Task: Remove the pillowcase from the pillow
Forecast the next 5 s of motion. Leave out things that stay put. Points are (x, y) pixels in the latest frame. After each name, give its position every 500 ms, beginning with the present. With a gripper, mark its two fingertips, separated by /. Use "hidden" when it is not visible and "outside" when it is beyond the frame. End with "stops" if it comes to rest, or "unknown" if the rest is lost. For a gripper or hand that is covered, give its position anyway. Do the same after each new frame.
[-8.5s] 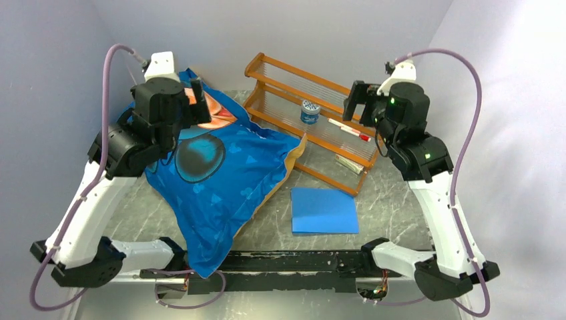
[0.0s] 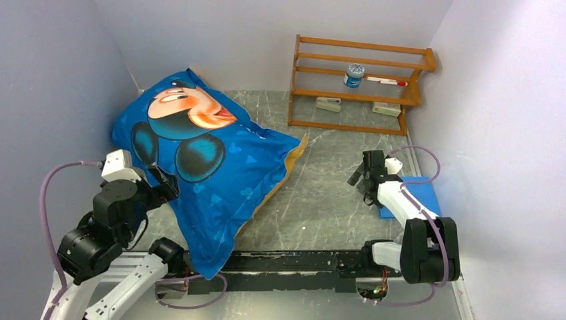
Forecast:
blue and yellow pillowcase: (209, 162) (209, 162) (208, 161) (215, 146) (216, 147) (218, 147) (218, 145) (217, 135) (217, 134) (232, 132) (244, 126)
robot's left gripper: (148, 185)/(177, 175) (153, 183)/(182, 173) (160, 184)/(188, 174) (178, 187)/(205, 178) (216, 172)/(216, 172) (210, 175)/(210, 175) (209, 179)/(209, 179) (202, 173)/(204, 173) (156, 175)/(181, 164) (136, 181)/(160, 167) (170, 175)/(196, 168)
robot's right gripper: (356, 184)/(376, 200) (314, 164)/(333, 171) (248, 163)/(266, 161) (270, 161)/(284, 163) (271, 162)/(290, 161) (261, 188)/(277, 165) (239, 224)/(243, 195) (242, 173)/(243, 172) (238, 173)/(239, 172) (249, 162)/(250, 161) (307, 148)/(308, 149)

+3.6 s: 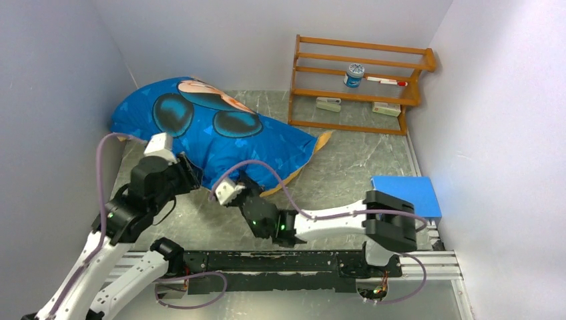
blue and yellow pillowcase: (217, 133) (217, 134) (236, 131) (245, 124) (245, 125) (244, 127) (242, 130) (251, 131) (257, 130) (262, 129) (264, 126)
robot's left gripper: (191, 173)/(203, 170) (150, 176)/(175, 165) (135, 181)/(159, 167) (179, 176)/(204, 170) (224, 159)/(243, 154) (254, 151)/(254, 151) (227, 147)/(227, 147) (214, 141)/(235, 141) (237, 170)/(256, 168) (255, 169)/(256, 169) (239, 175)/(253, 175)
robot's right gripper: (239, 171)/(240, 170) (236, 176)/(237, 175) (268, 146)/(269, 146) (305, 150)/(306, 151) (300, 159)/(301, 159) (302, 161)/(303, 162) (280, 170)/(281, 170) (291, 167)/(292, 168) (299, 167)/(300, 168) (311, 154)/(333, 158) (307, 136)/(331, 137)

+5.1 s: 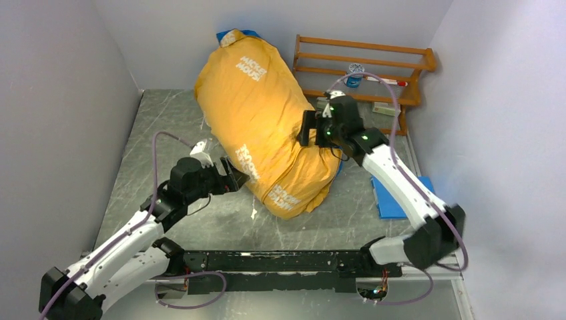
blue and yellow pillowcase: (264, 125) (260, 125) (257, 126) (238, 142) (244, 147) (247, 148) (249, 146) (250, 145) (248, 148) (239, 151) (229, 150)
robot's left gripper: (230, 180)/(249, 177) (246, 188)/(258, 184) (252, 181)/(252, 181) (242, 183)/(242, 183) (213, 173)/(232, 176) (252, 164)/(263, 166) (262, 168)/(280, 175) (279, 184)/(286, 190) (277, 193)/(277, 193) (295, 242)/(295, 242) (255, 174)/(278, 183)
robot's right gripper: (297, 138)/(322, 138) (291, 149)/(294, 148) (282, 150)/(286, 150) (279, 158)/(287, 156) (309, 137)/(333, 139) (276, 192)/(294, 189) (299, 176)/(308, 178) (299, 176)/(307, 179) (320, 171)/(338, 183) (286, 166)/(299, 172) (295, 160)/(311, 167)

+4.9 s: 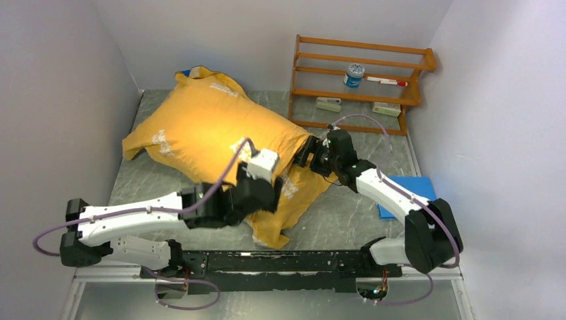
robot's left gripper: (259, 184)/(281, 193) (275, 173)/(291, 184) (271, 167)/(284, 176) (264, 165)/(272, 169) (264, 164)/(264, 164) (252, 166)/(252, 166) (254, 171)/(255, 171) (257, 174)/(257, 174) (255, 177)/(255, 177) stops
robot's right gripper: (292, 159)/(308, 166) (305, 152)/(322, 161) (311, 151)/(329, 161) (309, 149)/(327, 158) (302, 150)/(321, 157) (300, 151)/(322, 157) (298, 165)/(319, 172) (292, 168)/(311, 178) (290, 180)/(296, 182) (308, 186)/(311, 187) (314, 195)/(316, 195)

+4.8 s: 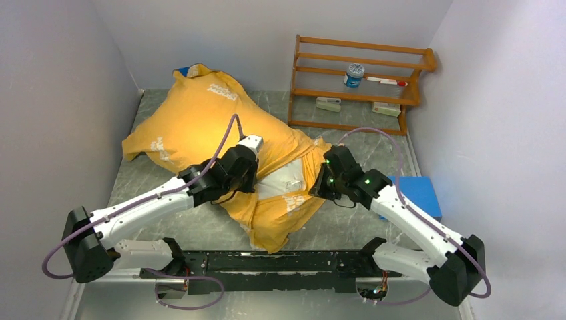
robot's left gripper: (255, 180)/(255, 180) (252, 182)/(252, 182) (252, 183)/(252, 183) (244, 182)/(244, 182) (242, 176)/(242, 176) (243, 182)/(243, 182) (245, 184)/(245, 184) (241, 186)/(241, 186) (238, 186)/(239, 186) (238, 181)/(238, 181) (234, 168)/(241, 169)
robot's right gripper: (312, 192)/(314, 193) (305, 192)/(313, 194) (266, 215)/(284, 216) (296, 221)/(296, 221) (309, 188)/(310, 188) (298, 187)/(314, 189) (287, 178)/(308, 183) (312, 189)/(314, 190) (304, 175)/(323, 180) (307, 152)/(314, 154) (320, 164)/(320, 164)

